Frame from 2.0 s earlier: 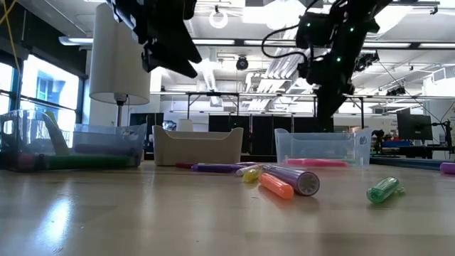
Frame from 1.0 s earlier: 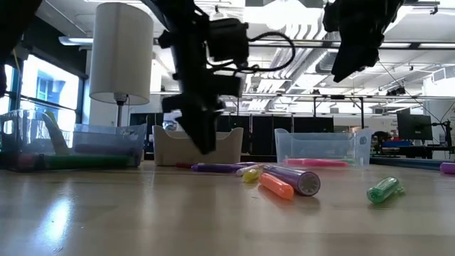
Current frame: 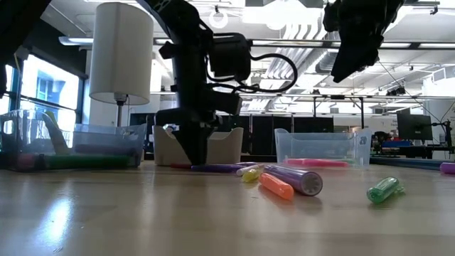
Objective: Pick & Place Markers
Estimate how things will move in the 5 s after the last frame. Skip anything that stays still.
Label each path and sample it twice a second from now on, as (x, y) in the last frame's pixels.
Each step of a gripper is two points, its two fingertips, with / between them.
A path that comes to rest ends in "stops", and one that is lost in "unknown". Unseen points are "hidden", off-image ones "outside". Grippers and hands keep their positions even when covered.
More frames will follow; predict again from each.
dark red pen: (200, 167) (206, 138) (212, 108) hidden hidden hidden hidden hidden hidden hidden hidden
robot's left gripper: (200, 174)/(199, 174) (207, 155)/(206, 155) (224, 96)/(224, 96) (195, 129)/(194, 127) (199, 116)/(199, 115) (235, 83)/(239, 77) (206, 132)/(206, 131) (137, 105)/(137, 105) (121, 100)/(121, 100) stops
robot's right gripper: (333, 77)/(335, 83) (333, 77)/(335, 82) (325, 73)/(329, 79) (315, 70)/(322, 76) (309, 67)/(317, 73) (309, 66)/(316, 73) (313, 61)/(318, 67) (299, 63)/(299, 63) (320, 73)/(319, 73) (389, 142)/(358, 143) (408, 211)/(378, 203)

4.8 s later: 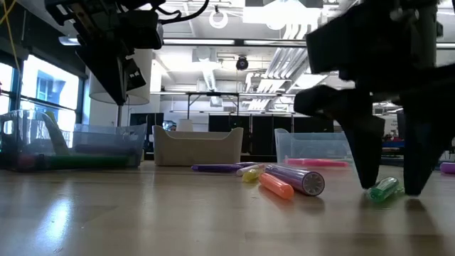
green pen: (385, 189) (389, 190) (362, 107) (316, 65) (322, 111) (325, 128) (332, 155) (334, 161) stops
thin purple pen: (218, 169) (218, 169) (218, 169) (218, 169) (218, 169) (218, 169) (212, 169) (211, 169) (227, 139) (261, 101) (288, 108)
robot's left gripper: (121, 100)/(121, 100) (123, 101)/(123, 101) (128, 99)/(128, 99) (175, 89)/(173, 84) (209, 108)/(208, 105) (218, 156)/(215, 158) (215, 177)/(211, 181) (209, 183)/(209, 184) (219, 158)/(219, 158) (253, 97)/(254, 97) (309, 97)/(311, 97)
robot's right gripper: (412, 195)/(373, 189) (417, 223)/(407, 219) (370, 120)/(367, 121) (317, 66)/(317, 67) (318, 112)/(319, 113) (321, 126)/(322, 126) (326, 104)/(326, 107) (336, 80)/(339, 85) (353, 59)/(356, 65) (355, 98)/(354, 108) (352, 99)/(351, 108)

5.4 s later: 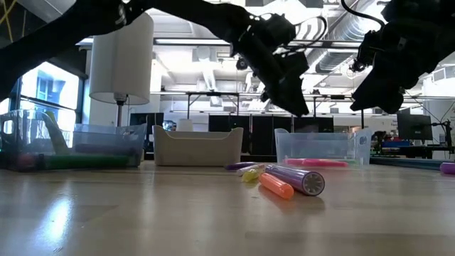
thin purple pen: (302, 132) (305, 160) stops
thick purple marker: (295, 179) (295, 179) (295, 179) (295, 179) (295, 179) (297, 179) (300, 179) (303, 178) (332, 105) (320, 63) hidden
robot's left gripper: (301, 113)/(307, 112) (301, 95)/(308, 89) (274, 139)/(274, 139) (191, 119)/(191, 119) (140, 115)/(140, 115) (122, 116)/(122, 116) (114, 118)/(114, 118) (113, 118)/(113, 118) (127, 113)/(127, 113) (222, 73)/(225, 54) (259, 13)/outside
robot's right gripper: (352, 99)/(351, 108) (348, 93)/(346, 103) (336, 82)/(336, 88) (296, 60)/(296, 60) (290, 91)/(290, 91) (286, 142)/(296, 141) (283, 177)/(298, 173) (293, 207)/(300, 204) (321, 107)/(325, 105) (329, 86)/(333, 88) (280, 3)/(280, 9)

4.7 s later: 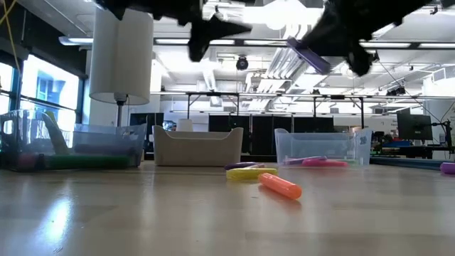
thick purple marker: (309, 55) hidden hidden hidden (209, 31) (114, 97) (93, 128) (87, 145) (85, 151) stops
robot's left gripper: (250, 34)/(254, 8) (270, 16)/outside (292, 8)/outside (303, 16)/(306, 9) (243, 49)/(247, 45) (109, 113)/(113, 111) (68, 138)/(76, 136) (58, 129)/(64, 126) (97, 87)/(101, 81) (136, 62)/(136, 61) (122, 57)/(122, 57)
robot's right gripper: (299, 57)/(302, 62) outside outside outside outside/(282, 13) (286, 5)/(284, 20) (284, 13)/(285, 29) (279, 35)/(282, 51) (251, 59)/(255, 75) (234, 64)/(235, 65) (263, 84)/(263, 84)

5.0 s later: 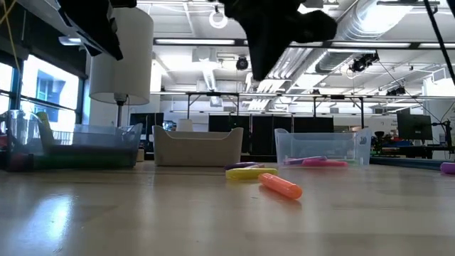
orange pen: (280, 186) (280, 186) (287, 186) (328, 180) (352, 143) (349, 105) (333, 137) (320, 163) stops
robot's left gripper: (124, 57)/(124, 57) (109, 60)/(109, 60) (107, 62)/(107, 61) (109, 61)/(109, 61) (120, 60)/(120, 59) (159, 48)/(159, 47) (198, 80)/(206, 72) (238, 108)/(251, 103) (250, 147)/(267, 145) (248, 159)/(264, 159) (252, 173)/(263, 173)
robot's right gripper: (258, 80)/(259, 80) (269, 147)/(280, 147) (259, 182)/(280, 181) (290, 207)/(294, 206) (350, 169)/(352, 168) (330, 87)/(332, 88) (312, 106)/(313, 107) (313, 123)/(316, 123) stops

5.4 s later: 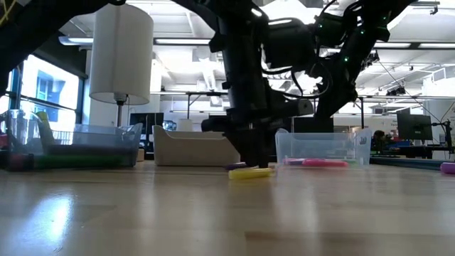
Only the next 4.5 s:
white pen with red cap: (254, 169) (246, 143) (234, 122) (212, 119) hidden hidden hidden hidden hidden hidden
robot's left gripper: (253, 183)/(261, 184) (250, 172)/(252, 172) (236, 117)/(237, 117) (212, 124)/(214, 124) (206, 123)/(212, 123) (238, 107)/(238, 107) (166, 120)/(166, 120) (126, 73)/(126, 73) (115, 44)/(115, 44) (115, 49)/(115, 49)
robot's right gripper: (316, 120)/(320, 122) (316, 120)/(320, 122) (317, 120)/(321, 123) (316, 120)/(320, 123) (313, 118)/(316, 121) (309, 116)/(312, 119) (286, 82)/(286, 82) (237, 81)/(236, 82) (253, 159)/(245, 156) (263, 182)/(257, 179)

